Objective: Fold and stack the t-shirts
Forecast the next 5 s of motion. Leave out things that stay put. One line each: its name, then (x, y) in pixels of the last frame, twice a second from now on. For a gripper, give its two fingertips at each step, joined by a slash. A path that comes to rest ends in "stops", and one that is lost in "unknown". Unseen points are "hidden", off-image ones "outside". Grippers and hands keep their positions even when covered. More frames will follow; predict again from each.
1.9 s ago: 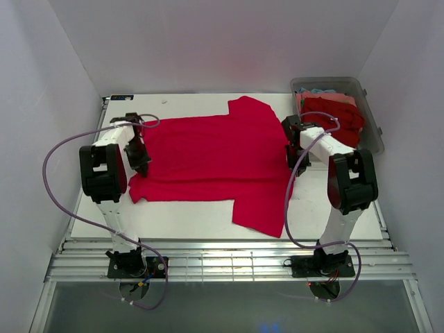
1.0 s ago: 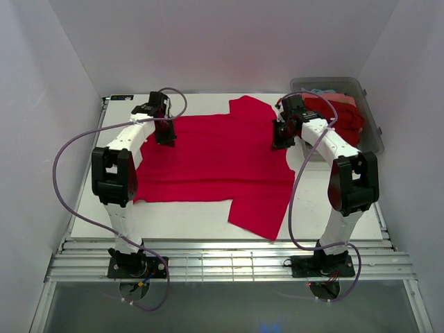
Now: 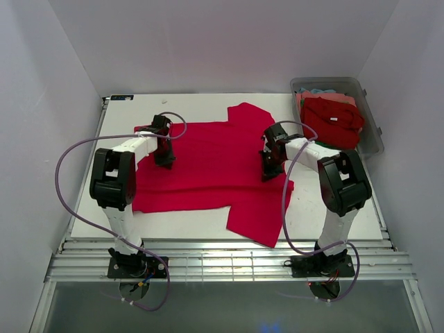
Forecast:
robot's left gripper: (169, 168)/(169, 168) (160, 149)/(167, 148) (122, 132)/(140, 125) (127, 132)/(146, 126) (131, 135)/(149, 129) (133, 135)/(150, 128) (135, 133)/(146, 129) (132, 133)/(144, 128) (134, 130)/(135, 130) stops
robot's right gripper: (263, 180)/(263, 180) (259, 147)/(262, 147) (266, 112)/(273, 113) (264, 102)/(272, 104) (262, 110)/(270, 112) (257, 116)/(260, 116) (257, 117)/(258, 118) (257, 118)/(258, 118) (257, 118)/(257, 118) (258, 118)/(258, 118) (264, 107)/(264, 107)

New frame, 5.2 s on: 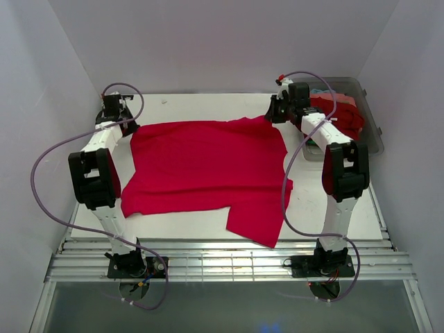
red t-shirt: (214, 173) (215, 181) (216, 186) (216, 187) (216, 187) (216, 187) (216, 185) (216, 177) (216, 170) stops
robot's left gripper: (135, 129)/(135, 129) (134, 144)/(134, 144) (132, 162)/(132, 162) (121, 168)/(135, 161) (129, 152)/(130, 152) (133, 157)/(133, 157) (135, 152)/(135, 152) (133, 137)/(133, 137) (136, 130)/(146, 126) (145, 116)/(165, 110) (151, 136)/(170, 130)
robot's right gripper: (266, 117)/(266, 117) (273, 128)/(273, 128) (279, 157)/(279, 157) (285, 166)/(293, 165) (279, 147)/(281, 147) (280, 152)/(280, 152) (281, 151)/(281, 151) (281, 141)/(282, 141) (276, 133)/(279, 133) (267, 118)/(273, 118) (250, 132)/(256, 132)

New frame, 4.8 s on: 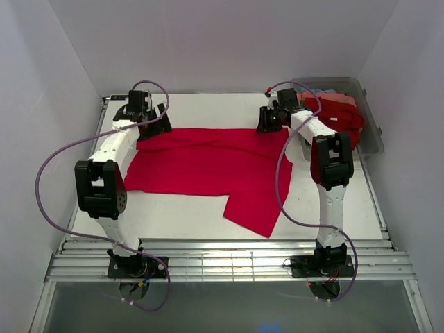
robot's left gripper: (151, 136)/(170, 130) (149, 137)/(169, 130) (149, 139)/(169, 133) (148, 138)/(169, 132) (147, 138)/(168, 132) (148, 143)/(168, 137) (148, 149)/(168, 142) (145, 144)/(166, 139) stops
robot's right gripper: (257, 132)/(263, 132) (245, 131)/(251, 130) (246, 131)/(252, 130) (250, 135)/(253, 134) (252, 136)/(252, 135) (247, 151)/(247, 151) (241, 139)/(248, 137) (247, 131)/(253, 129) (248, 132)/(254, 130) (249, 137)/(254, 135) (252, 136)/(253, 135)

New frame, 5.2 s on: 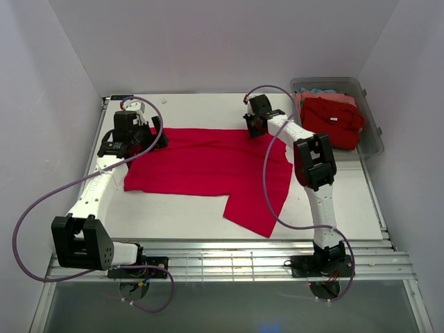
robot's left gripper: (147, 145)/(167, 140) (148, 145)/(168, 140) (148, 148)/(169, 143) (148, 151)/(168, 146) (149, 153)/(169, 148) (149, 153)/(169, 148) (149, 154)/(169, 149) (148, 154)/(168, 149) (148, 151)/(167, 146) (144, 157)/(162, 152) (131, 161)/(149, 154)
robot's right gripper: (252, 136)/(254, 136) (255, 144)/(256, 143) (246, 167)/(247, 166) (246, 174)/(250, 172) (253, 153)/(257, 151) (265, 153)/(268, 152) (268, 166)/(271, 166) (262, 171)/(264, 171) (278, 151)/(280, 150) (280, 148)/(282, 147) (275, 134)/(278, 133)

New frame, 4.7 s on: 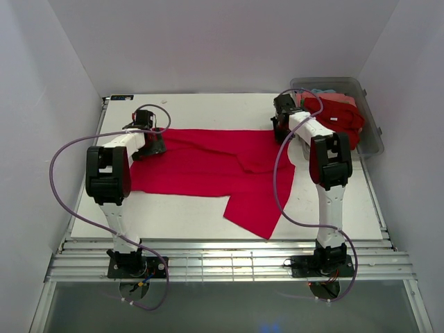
red t-shirt: (218, 171) (217, 164) (217, 162) (217, 162) (217, 162) (215, 160) stops
robot's left gripper: (140, 159)/(159, 154) (131, 161)/(149, 154) (139, 140)/(158, 132) (141, 146)/(159, 139) (142, 146)/(160, 139) (141, 142)/(158, 136) (128, 144)/(145, 137) (121, 147)/(138, 139) (124, 127)/(139, 117) (135, 136)/(149, 126) (133, 136)/(148, 127)
robot's right gripper: (280, 143)/(282, 143) (274, 131)/(276, 131) (274, 117)/(279, 117) (276, 137)/(277, 136) (274, 145)/(274, 145) (273, 151)/(273, 151) (271, 147)/(271, 147) (272, 148)/(272, 148) (272, 126)/(273, 126) (269, 131)/(270, 131) (273, 132)/(273, 132)

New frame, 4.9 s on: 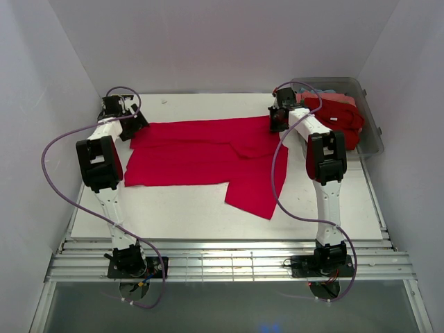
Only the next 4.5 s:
robot's left gripper: (134, 136)/(148, 126) (121, 125)/(138, 114) (125, 189)/(144, 177) (119, 187)/(138, 175) (121, 192)/(136, 183) (123, 193)/(134, 186) (122, 190)/(135, 182) (125, 183)/(128, 181) (122, 185)/(134, 176) (120, 185)/(133, 175)
robot's right gripper: (272, 132)/(273, 132) (278, 128)/(282, 128) (260, 174)/(268, 172) (268, 195)/(276, 194) (273, 205)/(276, 205) (271, 212)/(275, 212) (270, 214)/(274, 213) (270, 217)/(273, 216) (269, 218)/(273, 218) (264, 215)/(267, 214)

